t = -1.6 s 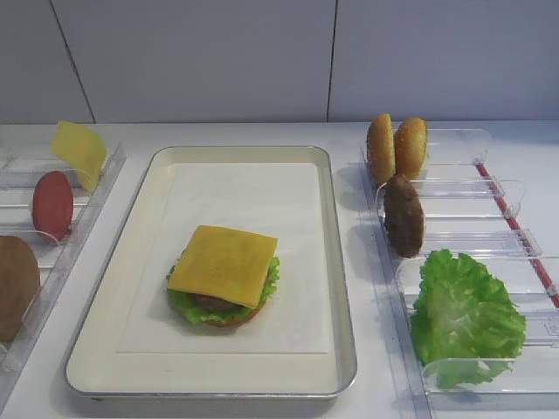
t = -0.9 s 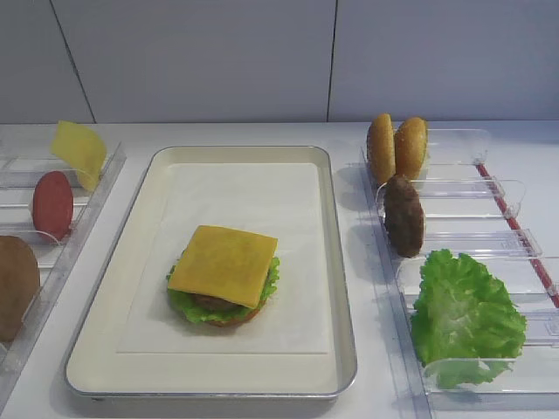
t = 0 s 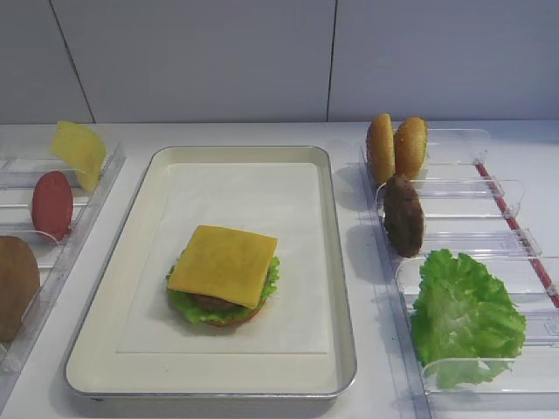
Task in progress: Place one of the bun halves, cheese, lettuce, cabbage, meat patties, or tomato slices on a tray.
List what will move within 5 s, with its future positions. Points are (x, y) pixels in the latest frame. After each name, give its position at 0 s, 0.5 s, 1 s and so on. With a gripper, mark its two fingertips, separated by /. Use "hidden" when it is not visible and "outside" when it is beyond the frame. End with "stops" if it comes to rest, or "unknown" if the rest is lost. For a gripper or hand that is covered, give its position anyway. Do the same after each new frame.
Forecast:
sesame bun half: (381, 150) (381, 150) (381, 150) (381, 150) (381, 150) (381, 150) (380, 145) (381, 102) (400, 58) (433, 55) (413, 78)
robot's right gripper: outside (472, 3)/outside (373, 56)/(412, 55) (366, 105)/(403, 105) (361, 116)/(396, 116) (365, 123)/(390, 123) (369, 126)/(388, 126) (367, 71)/(385, 71) (363, 28)/(378, 28) outside/(421, 1) (403, 38)/(414, 48)

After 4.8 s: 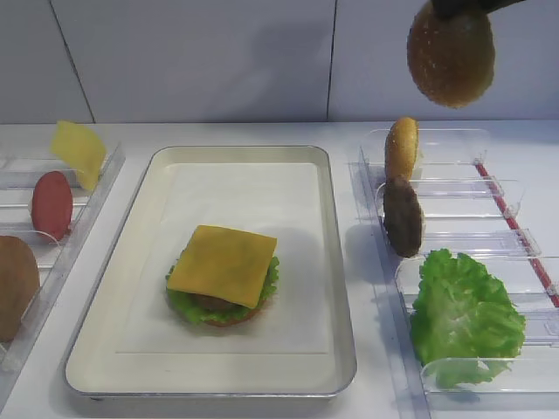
sesame bun half: (451, 54) (372, 103) (294, 153) (229, 197) (217, 221) (210, 235) (210, 236) (211, 237) (212, 238) (214, 240) (219, 241)
brown meat patty: (404, 216) (404, 216) (404, 216) (401, 216) (391, 218) (385, 219) stops
robot's right gripper: (437, 3)/(452, 9) (368, 55)/(376, 68) (308, 87)/(315, 101) (233, 159)/(241, 172) (220, 190)/(228, 203) (220, 190)/(228, 203) (220, 190)/(227, 202) (221, 191)/(228, 204) (221, 192)/(229, 205) (225, 197)/(232, 209) (220, 189)/(239, 217)

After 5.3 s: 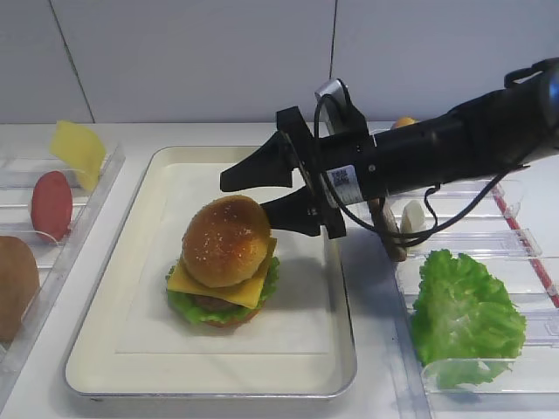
sesame bun half: (226, 241) (230, 243) (233, 246) (234, 247) (234, 248) (234, 250) (233, 251) (231, 252) (227, 254) stops
robot's right gripper: (227, 184)/(247, 214) (228, 191)/(248, 220) (235, 204)/(260, 226) (213, 204)/(242, 222) (227, 202)/(259, 214) (236, 207)/(267, 217) (230, 202)/(262, 214) (223, 199)/(255, 214) (212, 203)/(244, 218) (229, 204)/(262, 213) (284, 219)/(319, 219)

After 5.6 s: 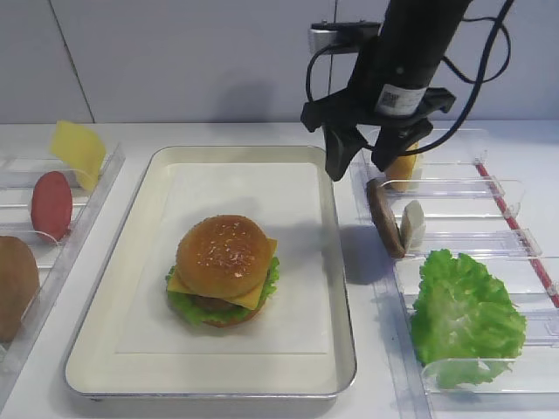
robot's right gripper: (335, 175)/(372, 167) (377, 69)/(421, 60) (506, 72)/outside outside outside outside outside outside outside outside outside

